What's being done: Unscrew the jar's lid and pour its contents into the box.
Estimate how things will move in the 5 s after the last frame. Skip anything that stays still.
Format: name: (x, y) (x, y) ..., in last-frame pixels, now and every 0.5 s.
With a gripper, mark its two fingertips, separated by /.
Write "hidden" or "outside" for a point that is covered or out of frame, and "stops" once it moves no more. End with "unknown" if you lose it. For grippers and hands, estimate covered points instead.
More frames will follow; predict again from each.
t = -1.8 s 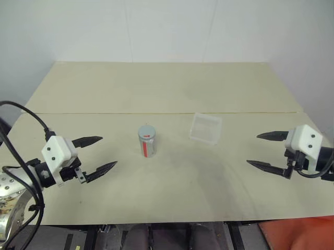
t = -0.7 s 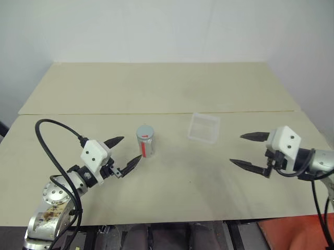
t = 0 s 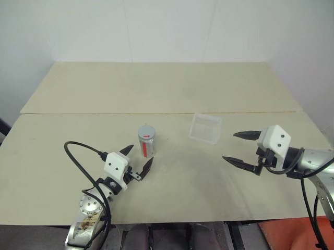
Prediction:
silver jar with red stripe: (148, 143) (148, 143) (148, 143) (147, 143) (146, 143) (153, 137) (162, 134) (169, 135) (170, 135) (171, 135) (175, 137)
grey lid with red arrow: (147, 132) (147, 132) (147, 132) (146, 133) (145, 132) (152, 126) (161, 123) (169, 125) (170, 125) (171, 125) (176, 127)
left gripper: (134, 145)/(153, 157) (136, 140)/(157, 148) (140, 132)/(161, 140) (140, 135)/(156, 138) (140, 135)/(154, 136) (147, 129)/(163, 133) (156, 126)/(172, 133) (163, 128)/(179, 136) (165, 128)/(180, 137) (166, 128)/(181, 137) (170, 129)/(185, 140)
right gripper: (222, 156)/(233, 135) (223, 155)/(234, 133) (225, 152)/(237, 131) (228, 152)/(240, 130) (228, 148)/(241, 127) (195, 134)/(211, 115) (169, 126)/(186, 109) (161, 127)/(179, 111) (159, 128)/(176, 113) (159, 128)/(174, 115) (167, 134)/(174, 117)

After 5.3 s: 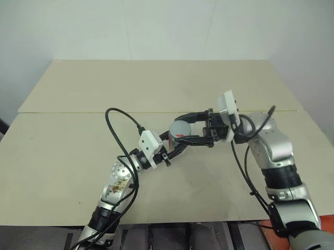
grey lid with red arrow: (180, 129) (178, 128) (177, 130) (180, 130) (178, 127) (177, 127) (177, 126) (178, 127) (175, 127) (174, 126) (178, 129)
left gripper: (174, 130)/(189, 142) (172, 130)/(188, 141) (171, 131)/(187, 140) (173, 131)/(189, 139) (171, 128)/(187, 136) (171, 128)/(186, 135) (171, 128)/(187, 135) (171, 128)/(187, 137) (169, 128)/(185, 139) (168, 128)/(184, 138) (173, 130)/(189, 138)
right gripper: (174, 140)/(174, 119) (175, 139)/(170, 120) (181, 134)/(178, 111) (183, 127)/(192, 103) (165, 130)/(187, 113) (161, 131)/(182, 115) (164, 127)/(179, 116) (165, 131)/(176, 117) (167, 136)/(169, 118) (172, 135)/(168, 116) (190, 133)/(189, 107)

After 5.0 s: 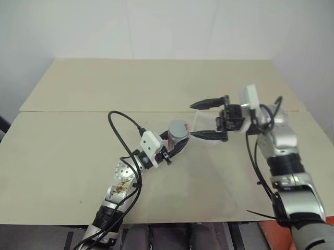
right gripper: (190, 133)/(189, 107) (176, 125)/(186, 99) (171, 132)/(183, 108) (173, 138)/(186, 116) (181, 142)/(192, 118) (172, 137)/(184, 113) (171, 130)/(184, 110) (171, 133)/(184, 110) (166, 136)/(178, 113) (172, 141)/(183, 119) (181, 145)/(192, 123)

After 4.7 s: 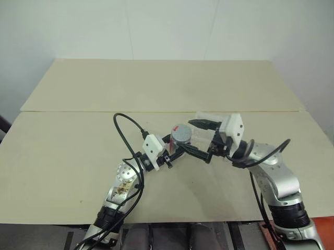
grey lid with red arrow: (181, 133) (182, 133) (182, 133) (182, 133) (182, 133) (182, 133) (182, 133) (182, 132) (181, 131) (180, 130) (198, 120)
right gripper: (176, 143)/(188, 122) (184, 147)/(194, 123) (171, 140)/(182, 118) (171, 141)/(181, 118) (174, 143)/(183, 119) (174, 142)/(182, 120) (174, 141)/(182, 121) (175, 141)/(181, 122) (174, 139)/(180, 121) (173, 138)/(179, 120) (189, 126)/(198, 111)

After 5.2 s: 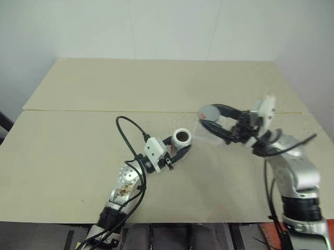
silver jar with red stripe: (181, 144) (174, 130) (171, 130) (188, 109) (207, 102) (212, 107) (208, 99) (188, 90) (158, 114) (159, 126) (158, 127)
grey lid with red arrow: (209, 114) (248, 161) (248, 166) (251, 167) (253, 168) (253, 168) (253, 168) (253, 168) (248, 165) hidden hidden
left gripper: (176, 135)/(192, 145) (169, 122)/(184, 130) (165, 122)/(181, 129) (182, 104)/(194, 111) (205, 105)/(209, 92) (220, 108)/(223, 106) (216, 99)/(219, 95) (184, 86)/(193, 95) (151, 110)/(167, 110) (152, 121)/(167, 122) (148, 124)/(166, 130)
right gripper: (199, 120)/(210, 105) (238, 162)/(251, 156) (237, 171)/(255, 163) (233, 156)/(251, 141) (229, 159)/(248, 145) (223, 162)/(244, 148) (223, 163)/(244, 149) (222, 160)/(243, 147) (216, 157)/(235, 144) (213, 156)/(231, 143) (213, 157)/(231, 143)

